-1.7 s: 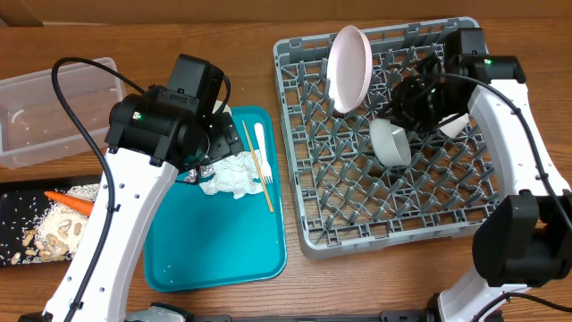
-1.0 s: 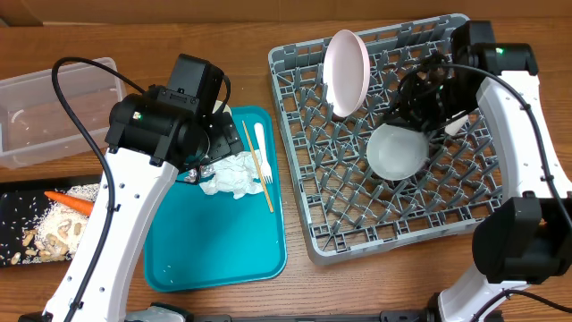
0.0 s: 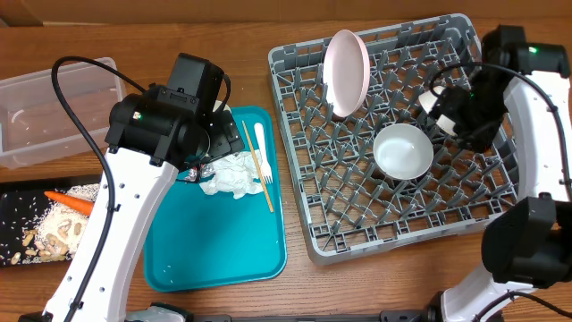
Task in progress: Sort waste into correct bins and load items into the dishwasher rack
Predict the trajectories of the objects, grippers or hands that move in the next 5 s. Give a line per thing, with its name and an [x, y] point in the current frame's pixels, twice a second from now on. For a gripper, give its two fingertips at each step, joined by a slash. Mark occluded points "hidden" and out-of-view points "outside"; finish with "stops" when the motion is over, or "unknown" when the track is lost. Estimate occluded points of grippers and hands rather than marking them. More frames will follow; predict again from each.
grey bowl: [403, 151] [404, 151] [402, 151] [413, 141] [428, 134] [443, 127] [458, 121] [451, 126] [444, 132] [438, 137] [433, 143]
robot's right gripper: [427, 123]/[457, 145] [429, 145]/[446, 158] [421, 153]/[436, 163] [434, 156]/[434, 156] [480, 142]/[481, 142] [457, 131]/[457, 131] [465, 141]/[465, 141] [466, 142]/[466, 142] [451, 151]/[451, 151] [443, 154]/[444, 154] [442, 155]/[448, 158]

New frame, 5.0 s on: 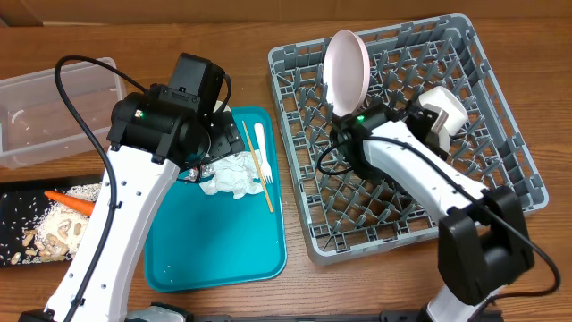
grey bowl: [433, 143] [428, 144] [424, 146] [420, 146] [411, 144] [402, 142] [348, 136] [316, 148] [308, 150] [321, 140] [337, 137]
robot's right gripper: [442, 155]/[448, 158] [399, 118]/[427, 131] [376, 120]/[416, 131] [379, 137]/[409, 146] [385, 146]/[400, 150] [385, 139]/[385, 139] [329, 127]/[329, 127] [312, 139]/[312, 139] [308, 141]/[308, 141] [321, 130]/[321, 131] [343, 118]/[344, 119]

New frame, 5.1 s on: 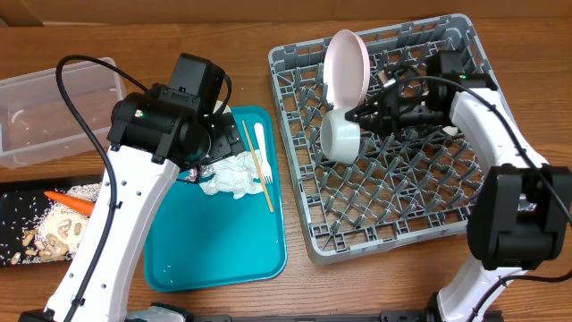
grey bowl: [340, 136] [359, 140] [359, 140] [359, 140] hidden [363, 141] stops
robot's left gripper: [178, 162]/[228, 142] [180, 159]/[229, 139] [181, 156]/[229, 136] [181, 156]/[230, 135] [181, 156]/[230, 135] [181, 155]/[230, 135] [181, 155]/[230, 135] [180, 157]/[229, 137] [187, 150]/[236, 132] [177, 141]/[220, 123] [172, 129]/[214, 112]
robot's right gripper: [349, 117]/[349, 118] [400, 103]/[401, 104] [409, 107]/[412, 110] [326, 146]/[363, 145] [330, 168]/[351, 164] [395, 124]/[416, 128] [382, 116]/[405, 121] [371, 143]/[383, 145] [361, 113]/[408, 126] [368, 93]/[413, 108] [369, 92]/[415, 108]

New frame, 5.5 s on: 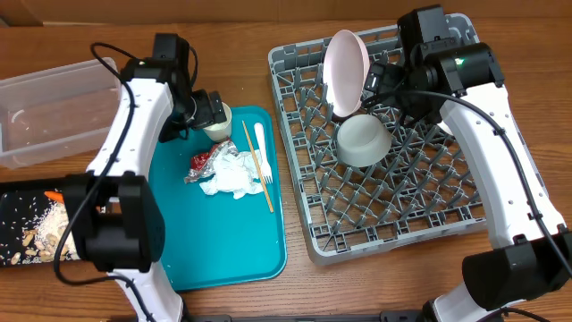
white cup: [215, 121] [215, 121] [215, 121] [215, 121] [215, 121] [215, 121] [215, 121] [216, 121] [217, 118] [220, 111] [220, 103]
robot's left gripper: [181, 135]/[219, 121] [183, 138]/[219, 125] [176, 119]/[214, 104] [191, 115]/[230, 109] [209, 104]/[247, 111] [206, 120]/[246, 127] [210, 124]/[247, 133] [220, 120]/[239, 125] [228, 120]/[229, 120] [229, 110]/[230, 110] [218, 98]/[218, 98]

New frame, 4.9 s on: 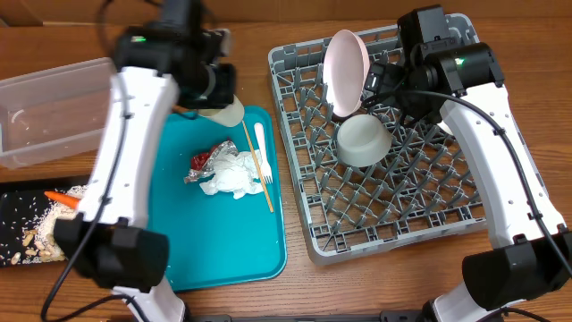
white cup: [222, 106] [216, 94] [210, 83] [221, 85] [224, 85] stops
robot's left gripper: [228, 99]/[228, 99] [210, 99]/[210, 99] [187, 71]/[187, 71] [198, 71]/[198, 71] stops
robot's right gripper: [369, 92]/[415, 108] [350, 82]/[392, 100] [308, 51]/[324, 79] [275, 58]/[289, 94] [247, 73]/[265, 110] [242, 59]/[256, 100] [225, 74]/[242, 115] [225, 72]/[240, 110] [226, 74]/[239, 108] [226, 73]/[239, 106] [226, 75]/[238, 103]

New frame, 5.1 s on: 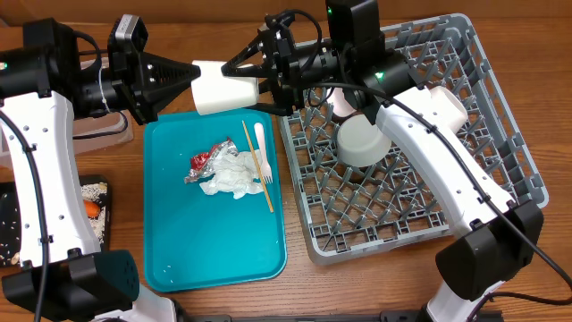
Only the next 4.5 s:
white cup: [224, 88] [223, 85] [231, 79] [306, 67] [387, 81] [460, 110] [484, 124] [489, 137] [479, 149] [470, 158]
robot's left gripper: [198, 71]/[198, 71] [201, 80]/[197, 65] [183, 85]/[186, 72] [155, 109]/[170, 92] [143, 116]/[163, 98] stops
robot's right gripper: [227, 75]/[237, 103] [226, 73]/[236, 99] [236, 68]/[248, 91] [294, 55]/[307, 76] [418, 70]/[434, 92] [453, 90]/[475, 109] [486, 106]/[512, 126] [491, 115]/[512, 136] [483, 123]/[503, 144] [460, 127]/[494, 159]

